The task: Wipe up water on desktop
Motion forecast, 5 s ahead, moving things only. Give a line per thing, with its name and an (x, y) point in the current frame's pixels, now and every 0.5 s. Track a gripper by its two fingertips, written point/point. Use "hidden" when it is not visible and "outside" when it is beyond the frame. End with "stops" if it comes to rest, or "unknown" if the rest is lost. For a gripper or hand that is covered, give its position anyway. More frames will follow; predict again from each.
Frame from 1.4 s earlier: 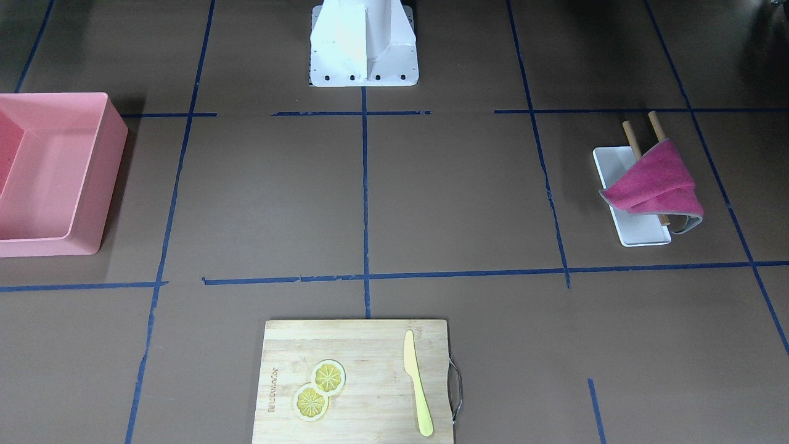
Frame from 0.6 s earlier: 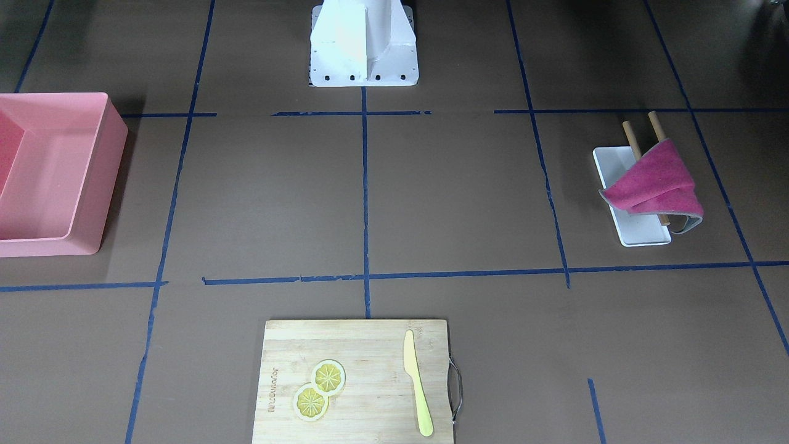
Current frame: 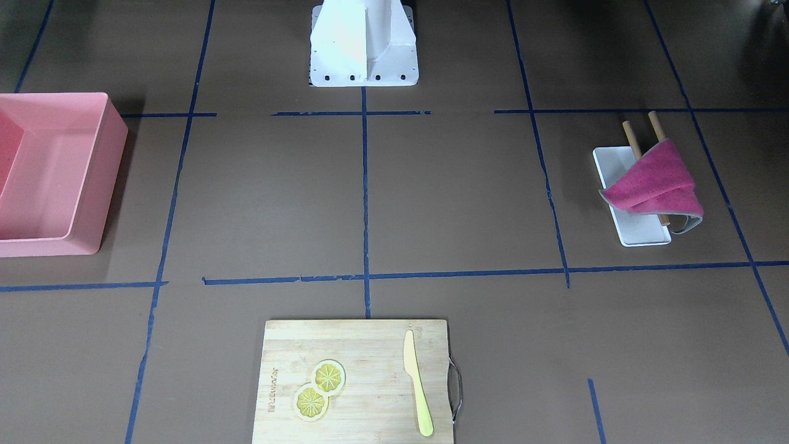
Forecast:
pink cloth: (655, 185) (655, 185) (655, 185) (655, 185) (655, 185) (655, 184) (656, 179) (657, 168) (628, 162) (584, 159) (504, 138)
robot's left gripper: outside outside outside/(752, 179) (723, 187)/(682, 183) (701, 185)/(664, 181) (683, 181)/(672, 179) (680, 178)/(677, 178) (677, 166)/(675, 166) (663, 146)/(661, 146) (605, 148)/(603, 149) (516, 127)/(515, 128)
robot's right gripper: outside outside outside outside outside outside outside outside outside outside (117, 170)/(65, 213)

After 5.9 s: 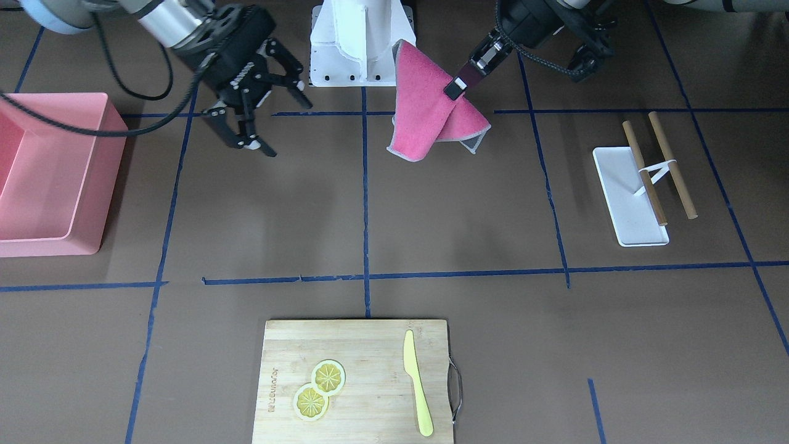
pink cloth: (434, 106) (419, 105) (405, 103) (397, 100) (392, 98) (386, 97) (387, 99) (385, 102) (370, 110) (337, 135) (318, 138)
robot's left gripper: (449, 95)/(448, 96) (431, 91)/(430, 92) (423, 93)/(422, 95) (411, 92)/(410, 94) (406, 90)/(405, 92) (400, 85)/(399, 87) (398, 84)/(397, 86) (404, 77)/(392, 87) (434, 75)/(408, 91) (499, 108)/(470, 117) (581, 136)/(542, 140)
robot's right gripper: (305, 111)/(272, 155) (351, 87)/(323, 130) (372, 70)/(346, 114) (384, 59)/(358, 102) (385, 59)/(359, 102) (385, 64)/(362, 102) (381, 81)/(373, 94) (373, 86)/(372, 88) (360, 97)/(358, 99) (332, 121)/(330, 123) (309, 125)/(306, 127)

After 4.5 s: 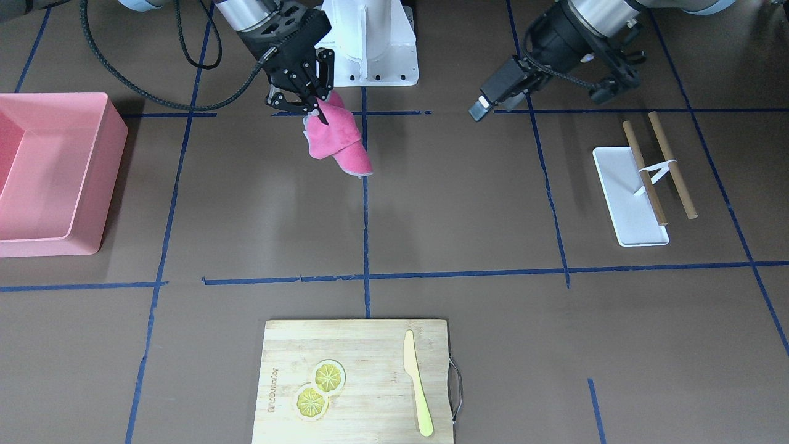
pink cloth: (337, 136) (318, 138) (299, 140) (292, 149) (299, 166) (291, 179) (278, 189) (266, 193) (254, 197) (292, 187) (328, 181)
robot's left gripper: (501, 109)/(472, 118) (584, 137)/(545, 141) (695, 151)/(645, 142) outside/(755, 136) outside outside/(786, 130) stops
robot's right gripper: (331, 122)/(329, 123) (308, 125)/(306, 126) (293, 127)/(290, 128) (288, 130)/(286, 130) (297, 151)/(295, 152) (292, 165)/(289, 165) (259, 179)/(257, 179) (223, 189)/(221, 189) (227, 188)/(225, 189) (275, 173)/(273, 173) (319, 164)/(317, 164)

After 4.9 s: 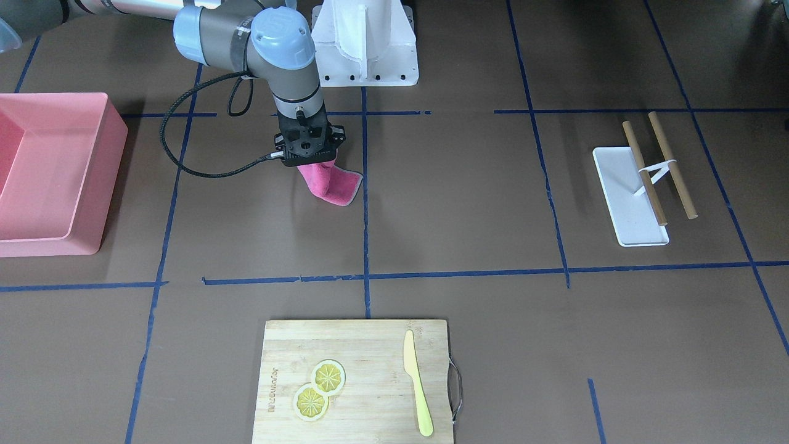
pink cloth: (329, 180) (318, 188) (287, 200) (210, 213) (124, 194) (38, 176) (18, 178) (34, 192) (44, 201) stops
robot's left gripper: outside/(785, 129) outside/(783, 128) outside outside stops
robot's right gripper: (317, 165)/(315, 165) (320, 165)/(318, 165) (286, 184)/(284, 184) (198, 197)/(195, 198) (50, 181)/(47, 182) outside outside outside outside outside outside

